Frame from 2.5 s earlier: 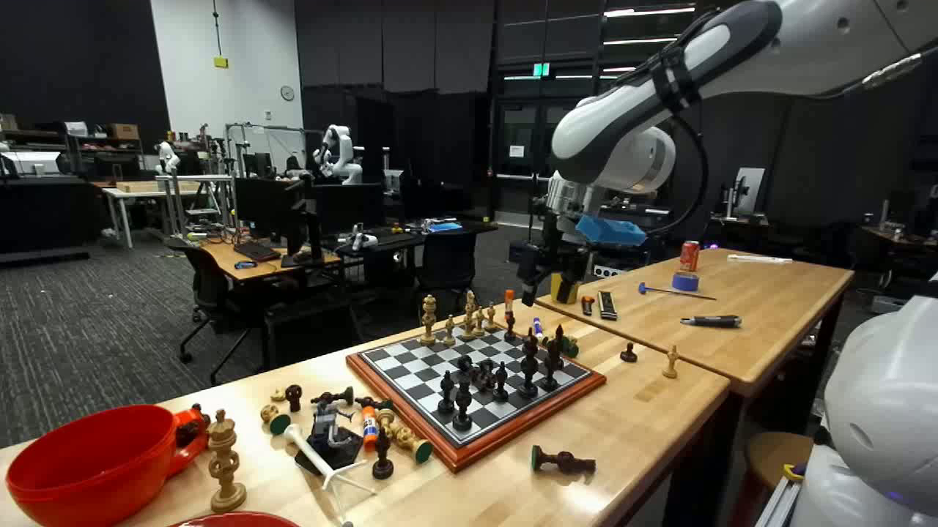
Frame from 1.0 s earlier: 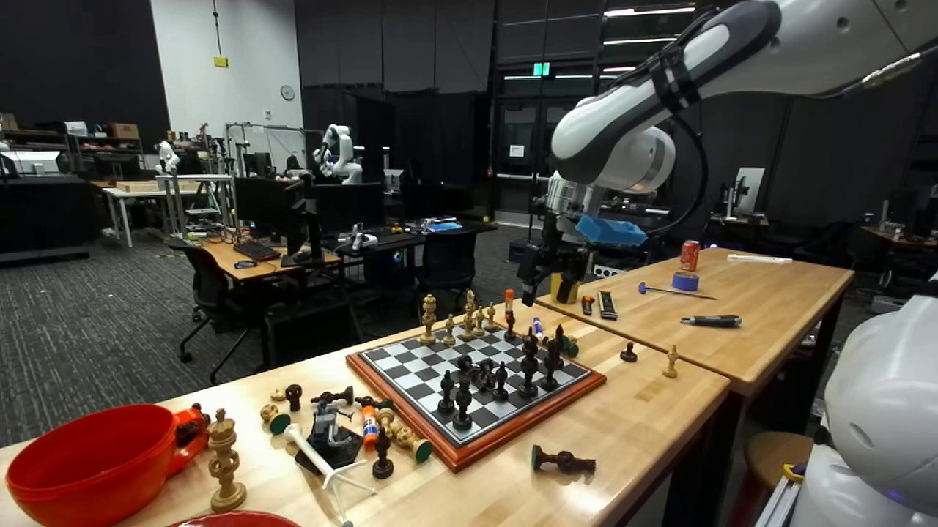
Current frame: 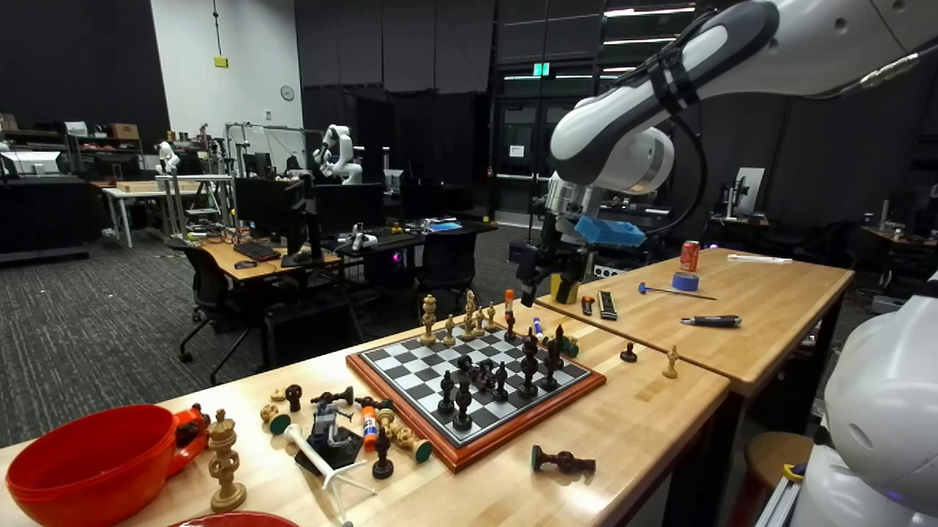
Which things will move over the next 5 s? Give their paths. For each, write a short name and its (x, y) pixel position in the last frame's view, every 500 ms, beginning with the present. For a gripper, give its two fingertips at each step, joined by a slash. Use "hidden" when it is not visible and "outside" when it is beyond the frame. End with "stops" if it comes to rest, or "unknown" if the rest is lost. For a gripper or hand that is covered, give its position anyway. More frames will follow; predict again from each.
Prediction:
gripper: (558, 304)/(527, 307) (555, 292)/(522, 296) (567, 295)/(533, 303) (572, 305)/(535, 313) (572, 312)/(536, 320) (561, 314)/(527, 324) (548, 324)/(521, 342) (532, 331)/(512, 355) (523, 338)/(509, 363) (515, 335)/(504, 361) (512, 321)/(500, 346)

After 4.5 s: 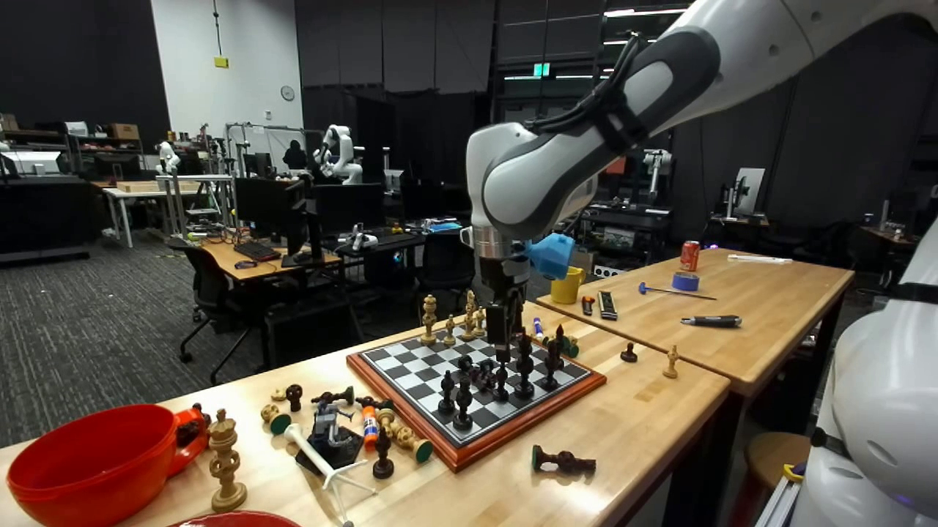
gripper: (515, 334)/(503, 361) (512, 320)/(500, 346) (512, 334)/(500, 360) (508, 347)/(496, 372) (489, 348)/(470, 372) (475, 338)/(446, 358) (492, 327)/(458, 343) (507, 342)/(470, 358) (503, 346)/(466, 360) (505, 358)/(467, 372) (503, 370)/(473, 384)

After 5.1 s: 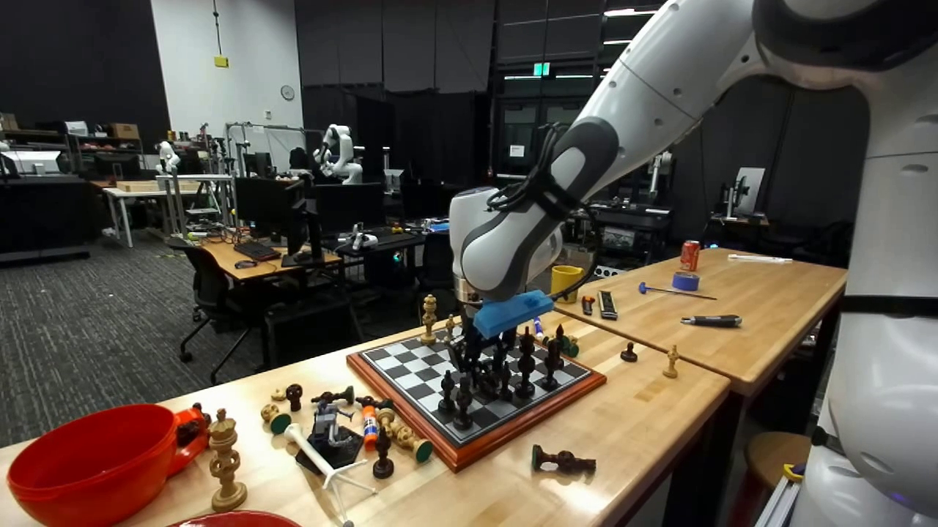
black chess knight: (479, 373) (479, 375) (465, 373) (457, 299) (479, 260) (510, 242) (542, 223) (569, 234) (595, 258) (605, 278) (604, 292)
gripper: (498, 373)/(473, 385) (492, 375)/(473, 386) (474, 374)/(455, 385) (458, 305)/(440, 316) (506, 223)/(488, 231) (557, 210)/(538, 215) (556, 214)/(537, 220) (586, 230)/(567, 235) (616, 261)/(597, 265) (619, 284)/(599, 287) (616, 296)/(597, 298)

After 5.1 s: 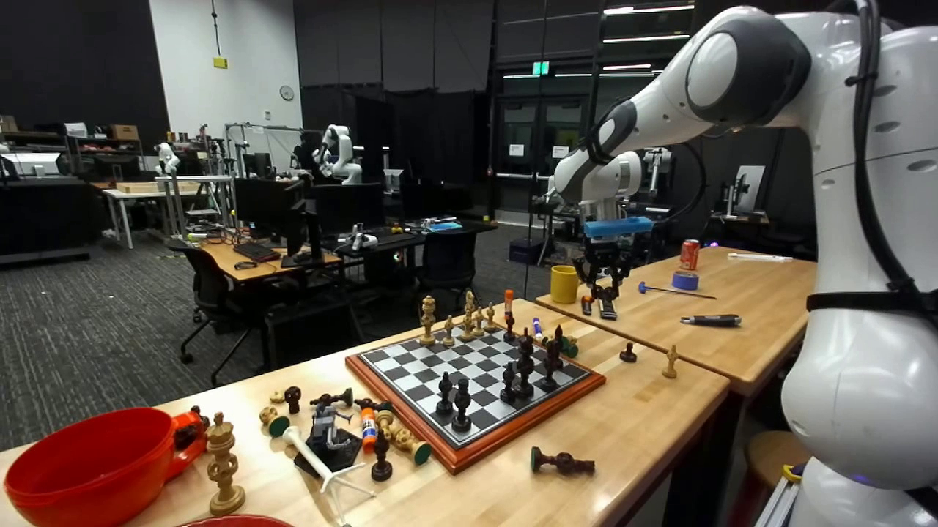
black chess knight: (604, 294) (605, 308) (606, 323) (601, 333) (595, 337) stops
gripper: (616, 297)/(597, 299) (615, 300)/(597, 302) (616, 327)/(598, 328) (612, 338)/(594, 338) (601, 342)/(580, 342) (600, 336)/(568, 339) (599, 316)/(567, 323) (603, 302)/(573, 317) (584, 295)/(559, 318) (563, 275)/(540, 302) (567, 275)/(544, 303)

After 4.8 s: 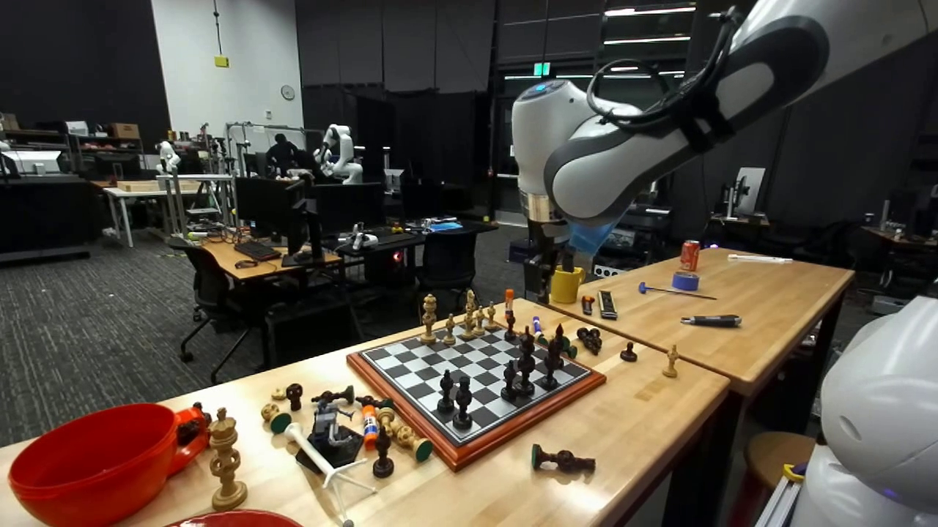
gripper: (566, 273)/(543, 302) (564, 278)/(544, 308) (532, 283)/(529, 316) (509, 308)/(520, 340) (502, 328)/(518, 356) (510, 342)/(526, 367) (507, 352)/(524, 375) (504, 356)/(520, 375) (511, 369)/(517, 375) (508, 371)/(513, 376) (495, 378)/(501, 383)

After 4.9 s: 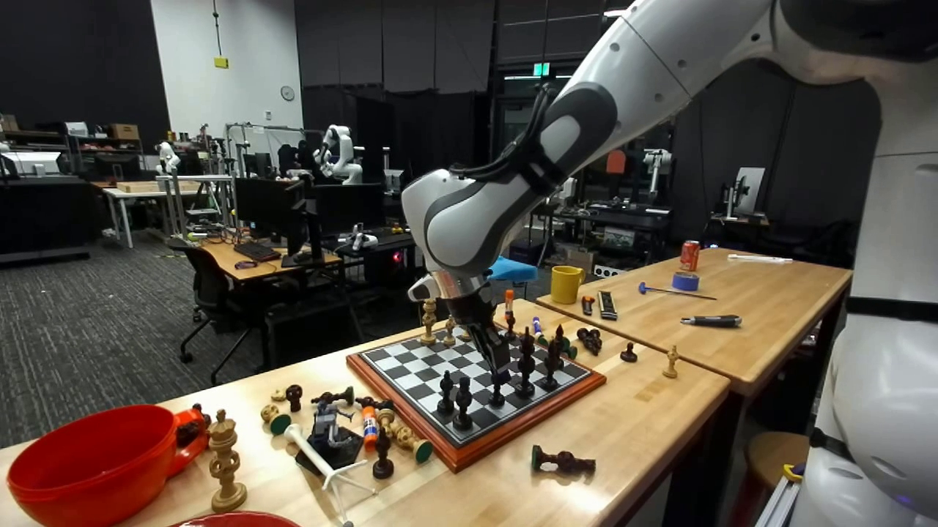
black chess pawn: (497, 388) (485, 397) (476, 395) (474, 393) stops
gripper: (499, 376)/(505, 381) (487, 382)/(494, 388) (478, 378)/(484, 384) (475, 372)/(482, 378) (474, 375)/(481, 381) (473, 378)/(480, 384) (470, 379)/(477, 384) (470, 375)/(477, 381) (470, 377)/(478, 383) (464, 371)/(480, 384) (453, 358)/(481, 380)

